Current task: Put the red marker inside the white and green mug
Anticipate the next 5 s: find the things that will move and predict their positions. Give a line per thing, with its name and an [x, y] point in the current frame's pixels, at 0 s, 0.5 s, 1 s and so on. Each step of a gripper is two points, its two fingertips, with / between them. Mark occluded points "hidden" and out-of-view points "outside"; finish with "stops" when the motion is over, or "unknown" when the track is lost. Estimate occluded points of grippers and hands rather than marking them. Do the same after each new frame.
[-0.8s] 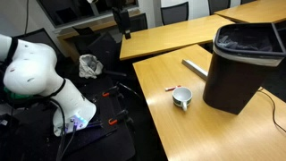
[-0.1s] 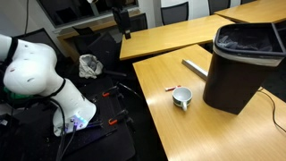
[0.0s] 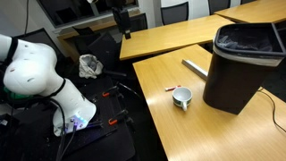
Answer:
red marker: [173, 88] [173, 88] [173, 88] [173, 88] [173, 88] [173, 88] [173, 88] [173, 88] [173, 87] [174, 84] [179, 80]
gripper: [129, 38]/[123, 32] [139, 39]/[132, 33] [156, 61]/[149, 53] [162, 75]/[157, 66] [162, 75]/[158, 66] [166, 82]/[161, 74] [174, 86]/[169, 79] [176, 89]/[172, 82] [177, 88]/[175, 85] [178, 87]/[177, 85] [182, 79]/[182, 77]

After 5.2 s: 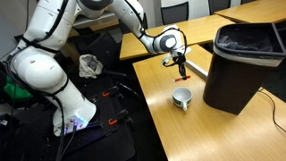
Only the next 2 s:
red marker: [182, 79] [187, 79] [187, 82] [182, 89] [185, 95]
gripper: [185, 79]/[185, 78] [190, 79]/[191, 78] [189, 82]/[191, 81] [183, 89]/[185, 88] [181, 89]/[187, 87]

